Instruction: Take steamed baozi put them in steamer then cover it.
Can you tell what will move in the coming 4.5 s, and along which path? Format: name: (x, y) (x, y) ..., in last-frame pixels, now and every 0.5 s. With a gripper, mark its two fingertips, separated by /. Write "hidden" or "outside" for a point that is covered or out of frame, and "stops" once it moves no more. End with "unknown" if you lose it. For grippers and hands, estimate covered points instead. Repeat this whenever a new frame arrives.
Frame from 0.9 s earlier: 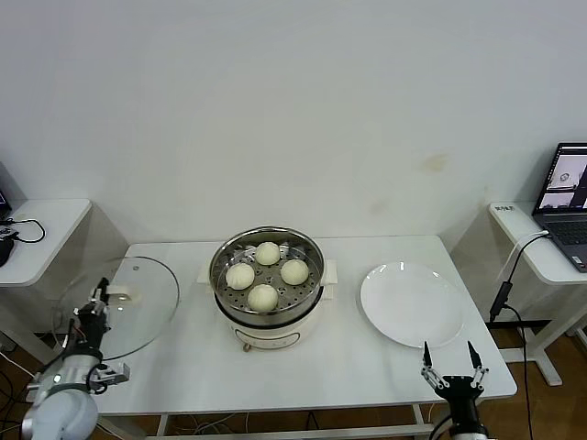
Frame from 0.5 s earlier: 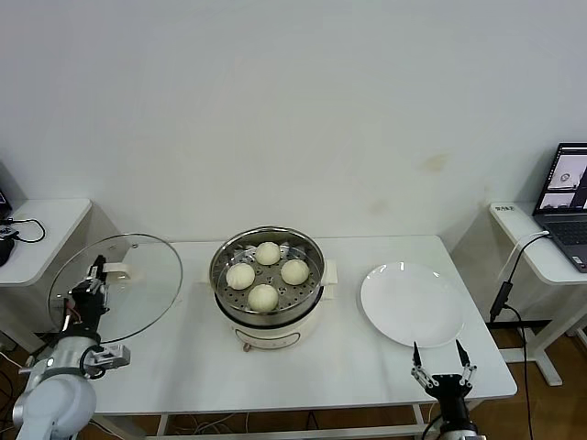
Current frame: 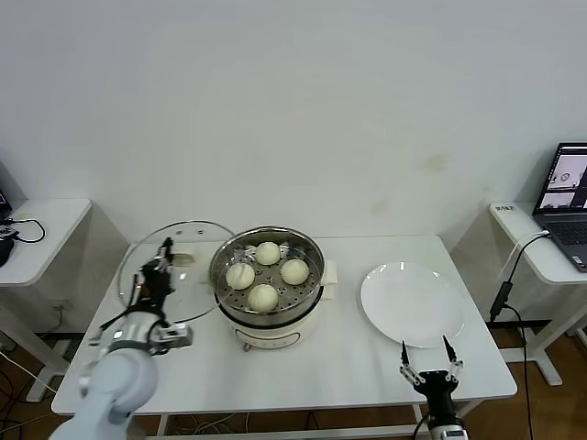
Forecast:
glass lid with white handle: (178, 271) (233, 265) (260, 263) (264, 266) stops
robot's left gripper: (165, 240)/(166, 242) (221, 232)/(222, 235) (249, 230)/(249, 232) (261, 237)/(261, 239) (260, 238)/(260, 240) (261, 234)/(264, 248) (252, 235)/(264, 262) (178, 276)/(219, 294) (145, 337)/(191, 338) (132, 362)/(177, 359)
robot's right gripper: (447, 340)/(408, 343) (435, 337)/(397, 341) (428, 338)/(391, 343) (426, 339)/(389, 344) (423, 341)/(387, 346) (420, 342)/(384, 347) (420, 345)/(384, 351) (417, 342)/(380, 349) (422, 348)/(385, 356) (419, 352)/(381, 361)

